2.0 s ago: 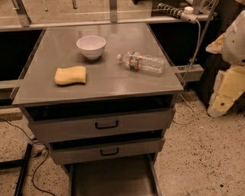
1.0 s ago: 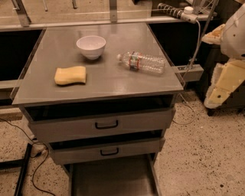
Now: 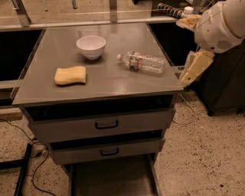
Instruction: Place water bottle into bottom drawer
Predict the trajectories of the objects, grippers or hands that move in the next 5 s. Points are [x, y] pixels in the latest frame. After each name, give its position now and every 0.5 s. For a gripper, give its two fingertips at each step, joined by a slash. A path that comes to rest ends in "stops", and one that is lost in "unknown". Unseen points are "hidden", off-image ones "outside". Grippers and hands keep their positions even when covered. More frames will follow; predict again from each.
robot gripper with yellow fingers: [181, 84]/[177, 23] [180, 84]/[176, 25] [176, 84]/[174, 30] [169, 80]/[170, 32] [161, 74]/[164, 32] [156, 74]/[160, 36] [152, 77]/[155, 42] [148, 80]/[152, 46] [147, 80]/[150, 51] [145, 76]/[148, 55] [145, 73]/[147, 56]

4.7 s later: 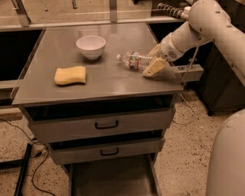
clear plastic water bottle: [142, 62] [141, 62] [142, 63] [144, 64] [147, 64] [150, 66] [157, 79] [162, 95] [167, 110] [164, 116] [162, 122]
robot gripper with yellow fingers: [145, 74]/[147, 56] [145, 72]/[147, 57] [145, 72]/[148, 57] [148, 73]/[150, 57] [152, 74]/[154, 57] [156, 78]/[159, 59] [163, 92]/[166, 72] [168, 109]/[172, 88] [171, 125]/[176, 104] [169, 131]/[174, 110] [167, 137]/[171, 116]

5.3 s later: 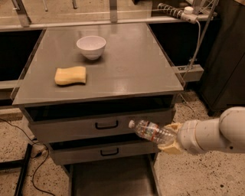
clear plastic water bottle: [155, 133] [148, 144] [145, 150] [145, 149] [145, 149] [144, 150] [140, 153] [136, 160] [133, 166] [132, 170] [131, 171]
robot gripper with yellow fingers: [159, 147]/[164, 127] [152, 157]/[156, 138] [149, 163]/[153, 145] [149, 161]/[153, 144] [149, 160]/[154, 144] [147, 161]/[152, 144] [144, 163]/[148, 148] [139, 169]/[143, 154] [137, 175]/[140, 161] [136, 180]/[138, 165] [135, 181]/[137, 167]

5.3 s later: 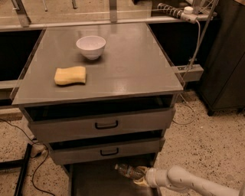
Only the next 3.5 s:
clear plastic water bottle: [131, 172] [129, 174] [127, 177] [126, 179] [126, 180] [126, 180] [125, 184] [125, 189]
robot gripper with yellow fingers: [134, 181]/[137, 168] [133, 183]/[135, 169] [131, 186]/[134, 173] [130, 188]/[132, 175] [129, 188]/[132, 176] [129, 188]/[132, 176] [129, 192]/[133, 173] [129, 194]/[135, 171]

